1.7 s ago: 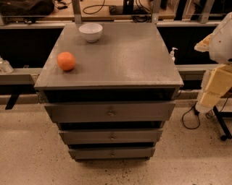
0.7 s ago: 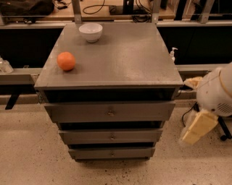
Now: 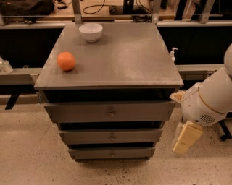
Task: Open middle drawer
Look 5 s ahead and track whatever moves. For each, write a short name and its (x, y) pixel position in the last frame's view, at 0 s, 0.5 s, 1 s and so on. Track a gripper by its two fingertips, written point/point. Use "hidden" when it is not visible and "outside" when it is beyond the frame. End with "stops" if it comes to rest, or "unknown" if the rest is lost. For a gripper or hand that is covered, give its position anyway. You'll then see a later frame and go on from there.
robot gripper: (170, 96)/(175, 155) (161, 112)/(169, 167) (152, 127)/(162, 178) (145, 131)/(152, 180) (137, 135)/(143, 182) (132, 138)/(137, 182) (133, 137)/(138, 179) (134, 134)/(139, 173) (136, 129)/(139, 166) (137, 124)/(139, 159) (137, 125)/(137, 152)

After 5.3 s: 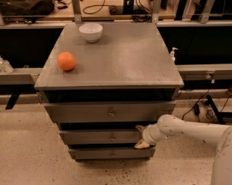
grey drawer with small knob: (111, 135) (111, 139) (111, 141) (111, 141) (111, 141) (111, 141) (111, 141) (111, 142) (111, 144) stops
robot gripper: (136, 126)/(135, 147) (136, 134)/(136, 145) (136, 138)/(135, 148) (135, 136)/(136, 153) (136, 127)/(139, 163) (135, 128)/(138, 163) (130, 134)/(134, 163) (130, 140)/(132, 159) (131, 146)/(134, 161) (131, 149)/(136, 167) (132, 146)/(139, 170)

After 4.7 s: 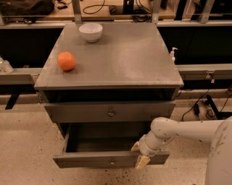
robot gripper: (131, 150)/(137, 169) (132, 144)/(140, 171) (132, 137)/(143, 173) (130, 132)/(139, 169) (128, 128)/(136, 165) (126, 125)/(133, 162) (124, 130)/(130, 157) (122, 136)/(125, 150) (121, 140)/(121, 143) (119, 141)/(119, 144) (117, 143)/(117, 145)

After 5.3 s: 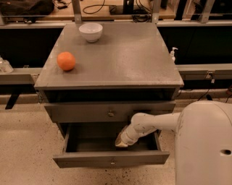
grey drawer with small knob: (111, 146) (111, 146) (111, 146) (111, 148) (111, 150) stops
robot gripper: (116, 143)/(116, 146) (115, 145)/(116, 147) (114, 148)/(115, 150) (113, 152)/(114, 155) (111, 155)/(112, 158) (111, 158)/(112, 160) (110, 153)/(111, 155) (112, 146)/(113, 148) (114, 147)/(115, 149) (116, 150)/(116, 152) (115, 153)/(117, 156)

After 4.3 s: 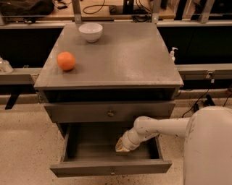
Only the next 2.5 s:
robot gripper: (116, 149)/(116, 151) (115, 152)/(117, 155) (115, 156)/(117, 158) (115, 159)/(116, 161) (114, 160)/(116, 163) (114, 162)/(115, 165)

